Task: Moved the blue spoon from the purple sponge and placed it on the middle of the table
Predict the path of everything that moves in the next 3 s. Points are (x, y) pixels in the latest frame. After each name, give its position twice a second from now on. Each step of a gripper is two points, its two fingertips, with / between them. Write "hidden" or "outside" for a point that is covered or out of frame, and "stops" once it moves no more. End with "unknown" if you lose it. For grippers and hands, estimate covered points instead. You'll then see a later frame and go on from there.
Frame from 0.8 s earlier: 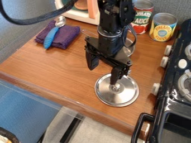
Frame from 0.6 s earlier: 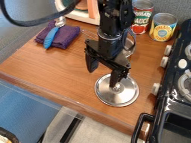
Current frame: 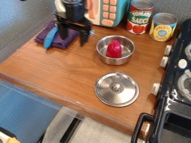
blue-handled metal spoon: (54, 32) (54, 32) (54, 32) (53, 31) (58, 33) (68, 48) (76, 62)
black robot gripper: (64, 39)/(82, 46) (49, 28)/(67, 33) (44, 32)/(60, 36) (46, 35)/(57, 38) (52, 37)/(61, 39) (62, 51)/(71, 54) (66, 62)/(80, 67)

